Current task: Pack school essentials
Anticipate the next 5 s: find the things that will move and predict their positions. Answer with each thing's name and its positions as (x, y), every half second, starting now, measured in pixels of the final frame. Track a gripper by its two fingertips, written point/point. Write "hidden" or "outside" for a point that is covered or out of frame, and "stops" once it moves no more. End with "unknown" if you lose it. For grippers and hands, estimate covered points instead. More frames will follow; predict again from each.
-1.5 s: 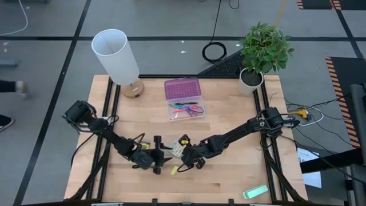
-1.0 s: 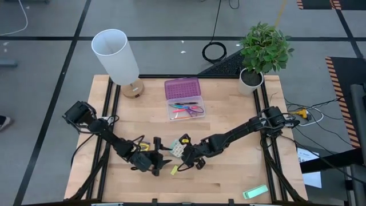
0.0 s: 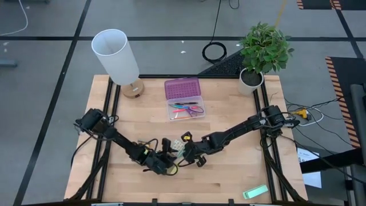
robot's left gripper: (177, 150)/(176, 156) (176, 153)/(176, 154) (177, 152)/(177, 153) (178, 151)/(178, 151) (178, 151)/(178, 151) (178, 151)/(178, 151) (178, 151)/(178, 151) (176, 148)/(175, 154) (171, 148)/(171, 155) (165, 143)/(165, 150) (167, 141)/(167, 148)

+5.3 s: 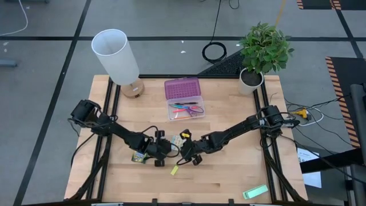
robot's left gripper: (169, 147)/(169, 152) (173, 156)/(172, 159) (169, 151)/(169, 154) (170, 150)/(170, 153) (170, 150)/(170, 153) (170, 145)/(169, 149) (175, 146)/(170, 153) (176, 146)/(170, 151) (176, 144)/(170, 149) (176, 143)/(171, 147) (177, 142)/(172, 147)
robot's right gripper: (180, 148)/(180, 148) (186, 150)/(184, 145) (179, 147)/(178, 146) (181, 146)/(181, 146) (186, 147)/(186, 147) (190, 148)/(190, 148) stops

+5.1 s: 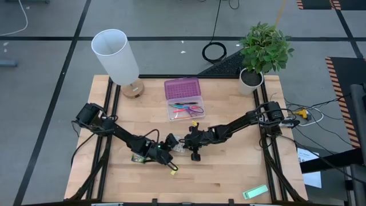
robot's left gripper: (177, 142)/(173, 147) (176, 145)/(174, 148) (176, 148)/(174, 150) (177, 149)/(174, 151) (177, 149)/(175, 152) (176, 150)/(176, 150) (177, 148)/(177, 148) (178, 141)/(178, 141) (178, 146)/(178, 147) stops
robot's right gripper: (189, 148)/(189, 148) (189, 148)/(189, 148) (189, 148)/(189, 148) (189, 148)/(189, 148) (189, 148)/(189, 148) (189, 148)/(189, 148) (188, 143)/(188, 140) (190, 149)/(191, 137) (185, 153)/(186, 138) (185, 152)/(184, 144) (184, 147)/(184, 146)

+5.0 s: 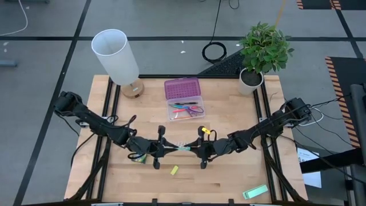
small patterned teal notepad: (182, 147) (181, 147) (181, 144) (181, 143) (181, 143) (181, 142) (180, 138) (180, 136) (180, 137) stops
robot's left gripper: (178, 147)/(178, 149) (176, 146)/(176, 151) (173, 140)/(175, 155) (177, 136)/(180, 147) (177, 141)/(178, 145) (177, 143)/(177, 144) (174, 138)/(174, 139) (176, 138)/(176, 139) (176, 141)/(176, 141) (175, 142)/(175, 142) (173, 134)/(173, 134)
robot's right gripper: (184, 147)/(184, 146) (184, 147)/(184, 147) (184, 143)/(184, 142) (184, 142)/(184, 141) (184, 142)/(184, 141) (184, 143)/(184, 142) (187, 145)/(189, 135) (185, 143)/(189, 131) (184, 138)/(188, 128) (186, 136)/(188, 130) (187, 143)/(189, 133)

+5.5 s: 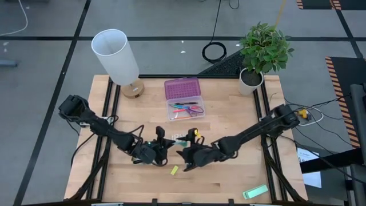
small patterned teal notepad: (180, 140) (179, 140) (178, 140) (178, 140) (180, 134) (184, 116) (190, 106) (193, 105) stops
robot's left gripper: (175, 142)/(175, 142) (174, 141)/(174, 142) (174, 141)/(174, 142) (174, 141)/(174, 142) (171, 134)/(172, 139) (165, 135)/(168, 143) (166, 132)/(169, 140) (168, 128)/(171, 136) stops
robot's right gripper: (177, 151)/(177, 139) (179, 145)/(180, 138) (181, 142)/(181, 140) (182, 141)/(182, 141) (184, 138)/(184, 137) (188, 117)/(188, 117) (193, 107)/(193, 107) (196, 105)/(196, 105) (197, 107)/(196, 105) (200, 108)/(200, 102) (200, 110)/(201, 104)

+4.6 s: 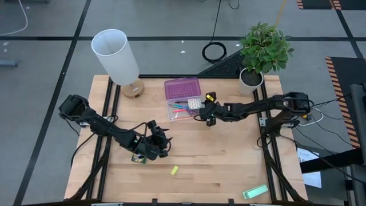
robot's left gripper: (170, 129)/(172, 137) (170, 131)/(172, 138) (171, 142)/(173, 149) (165, 158)/(165, 163) stops
robot's right gripper: (201, 107)/(201, 102) (200, 112)/(201, 107) (203, 138)/(203, 131) (194, 158)/(193, 151) (179, 173)/(175, 164) (175, 175)/(171, 167) (175, 175)/(170, 167) (176, 174)/(171, 167) (175, 173)/(173, 169) (175, 172)/(173, 170) (178, 170)/(176, 168)

